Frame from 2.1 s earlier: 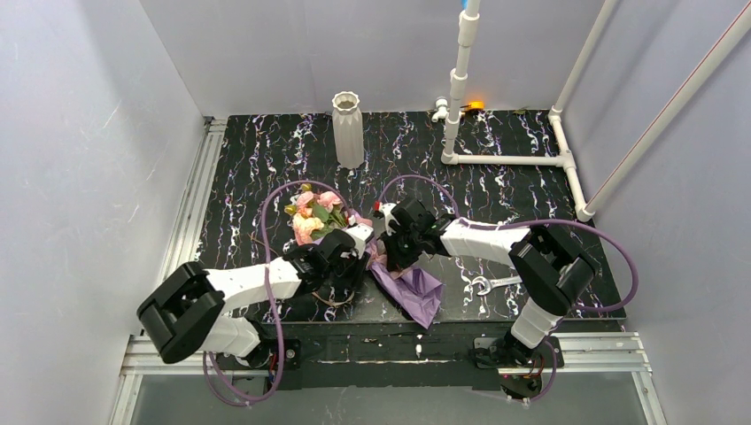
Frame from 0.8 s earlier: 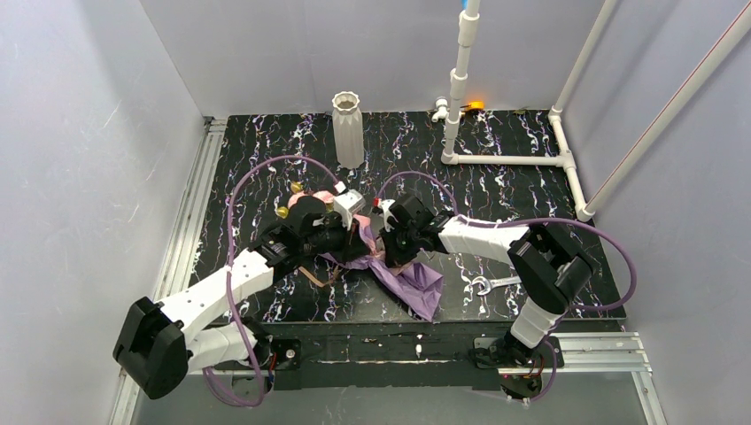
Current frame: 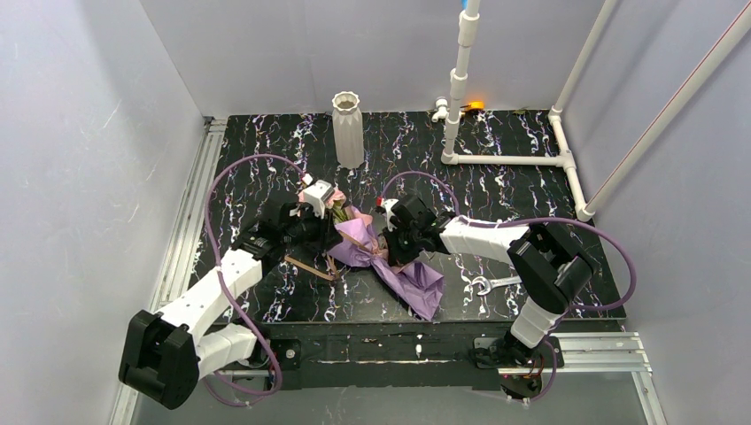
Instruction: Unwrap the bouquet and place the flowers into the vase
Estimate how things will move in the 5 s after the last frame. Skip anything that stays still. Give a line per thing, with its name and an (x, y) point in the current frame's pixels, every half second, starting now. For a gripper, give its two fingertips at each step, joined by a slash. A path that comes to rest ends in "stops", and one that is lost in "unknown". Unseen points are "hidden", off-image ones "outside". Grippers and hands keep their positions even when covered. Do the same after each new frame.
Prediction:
tan ribbon: (340, 262) (345, 267) stops
left gripper: (340, 241)/(334, 245) (358, 246)/(350, 254) (375, 255)/(368, 262) (377, 258)/(370, 267) (377, 259)/(370, 267) (377, 260)/(371, 268) (378, 261)/(372, 269) (382, 254)/(376, 262) (380, 254)/(375, 262) (370, 242)/(364, 248) (368, 235)/(362, 241)

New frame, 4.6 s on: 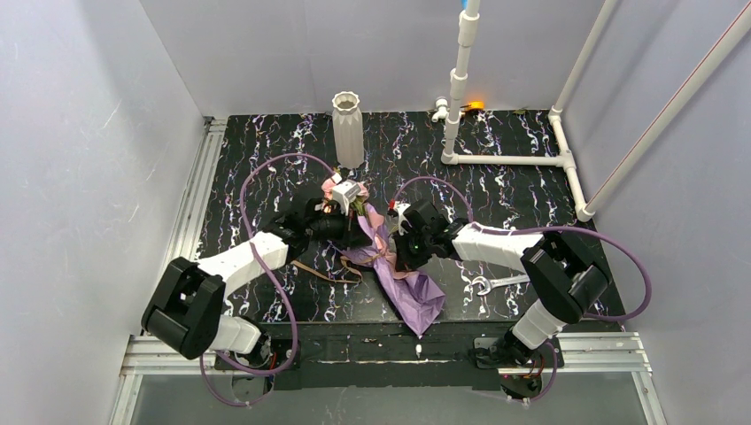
flower bouquet in purple wrapping paper: (378, 250) (377, 251) (377, 251) (378, 253) (380, 255) (380, 255) (378, 255) (372, 257) (368, 259) (363, 260) (360, 262)
left gripper: (371, 241)/(365, 247) (368, 234)/(362, 240) (365, 227)/(358, 234) (364, 244)/(354, 251) (363, 263)/(355, 272) (369, 259)/(361, 268) (364, 255)/(356, 263) (359, 254)/(351, 263) (358, 257)/(350, 265) (352, 259)/(344, 268) (345, 266)/(338, 274)
right gripper: (398, 268)/(406, 271) (398, 267)/(407, 271) (399, 267)/(407, 270) (393, 269)/(404, 272) (388, 259)/(402, 263) (381, 255)/(394, 259) (380, 252)/(392, 257) (380, 250)/(392, 254) (373, 250)/(386, 255) (372, 255)/(384, 259) (361, 241)/(374, 245)

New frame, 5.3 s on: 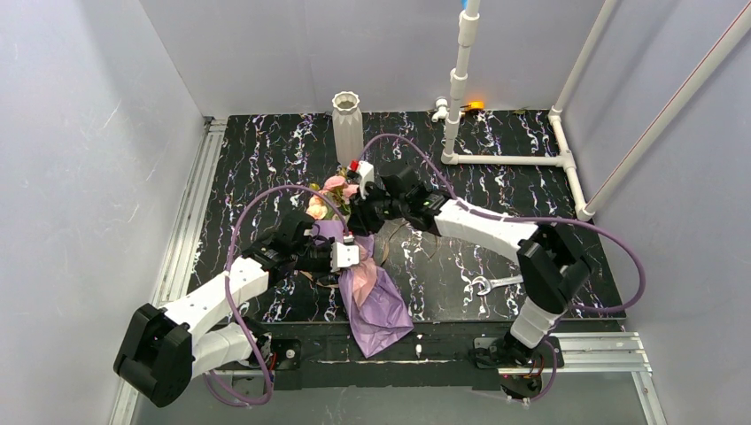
left gripper: (341, 270)/(334, 278) (341, 272)/(334, 280) (346, 273)/(339, 282) (361, 278)/(354, 286) (362, 266)/(355, 276) (350, 244)/(343, 253) (337, 232)/(331, 240) (338, 249)/(330, 258) (338, 259)/(331, 268) (340, 263)/(334, 270) (344, 261)/(338, 268)
right gripper: (352, 229)/(365, 234) (357, 244)/(368, 247) (360, 247)/(371, 251) stops

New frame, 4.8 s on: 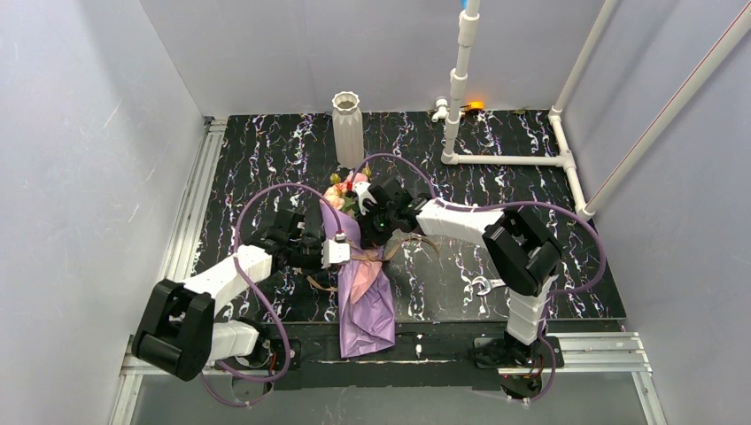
tan ribbon: (364, 257) (360, 258) (357, 256) (356, 254) (356, 256) (353, 256) (353, 255) (350, 250) stops
left gripper: (341, 264)/(336, 271) (346, 258)/(341, 265) (344, 249)/(338, 256) (340, 243)/(333, 251) (342, 250)/(327, 265) (336, 240)/(321, 255) (342, 240)/(329, 252) (329, 232)/(320, 240) stops
right gripper: (361, 244)/(372, 248) (365, 244)/(376, 248) (371, 243)/(382, 247) (375, 242)/(386, 245) stops

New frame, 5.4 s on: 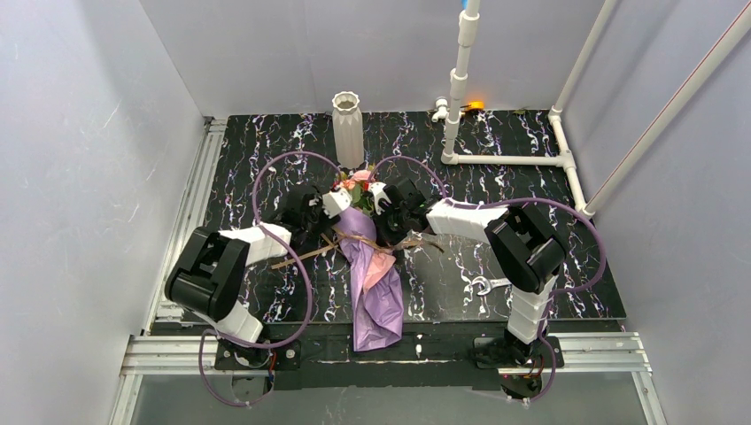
tan ribbon: (352, 244) (341, 237) (331, 237) (327, 242) (329, 244) (329, 244) (327, 245) (326, 245) (330, 245) (328, 234) (352, 213)
left gripper: (331, 235)/(324, 239) (299, 210)/(293, 214) (269, 209)/(263, 212) (266, 218)/(258, 225) (283, 218)/(272, 230) (292, 217)/(280, 232) (291, 213)/(279, 229) (290, 209)/(277, 226) (290, 208)/(277, 225) (301, 210)/(284, 229) (339, 222)/(317, 240)
right gripper: (381, 242)/(392, 245) (382, 243)/(393, 246) (383, 243)/(394, 247) (380, 239)/(392, 243) (373, 231)/(388, 235) (369, 230)/(385, 233) (367, 238)/(381, 241) (365, 246)/(378, 248) (363, 241)/(373, 243) (357, 212)/(364, 216) (364, 155)/(369, 161)

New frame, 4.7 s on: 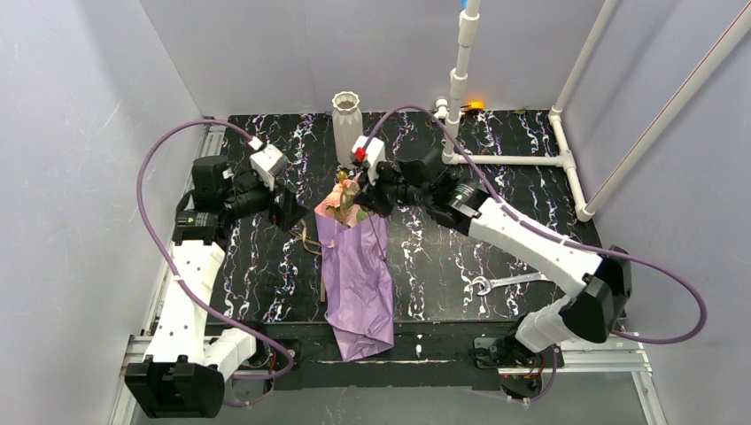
tan ribbon: (326, 229) (366, 205) (392, 178) (402, 174) (400, 177) (397, 162) (397, 148) (387, 140) (377, 132) (367, 127) (357, 123)
left gripper: (306, 211)/(287, 230) (356, 228)/(333, 245) (391, 225)/(366, 241) (400, 194)/(382, 206) (404, 139)/(396, 147) (411, 94)/(407, 101) (409, 81)/(406, 88) (397, 68)/(394, 75) (385, 54)/(383, 62) (370, 49)/(368, 56) (354, 47)/(352, 54)
right gripper: (354, 198)/(360, 204) (369, 132)/(373, 138) (389, 74)/(393, 80) (428, 104)/(434, 110) (446, 185)/(458, 199) (422, 206)/(439, 228) (397, 196)/(414, 216) (376, 195)/(393, 216) (356, 195)/(372, 216) stops

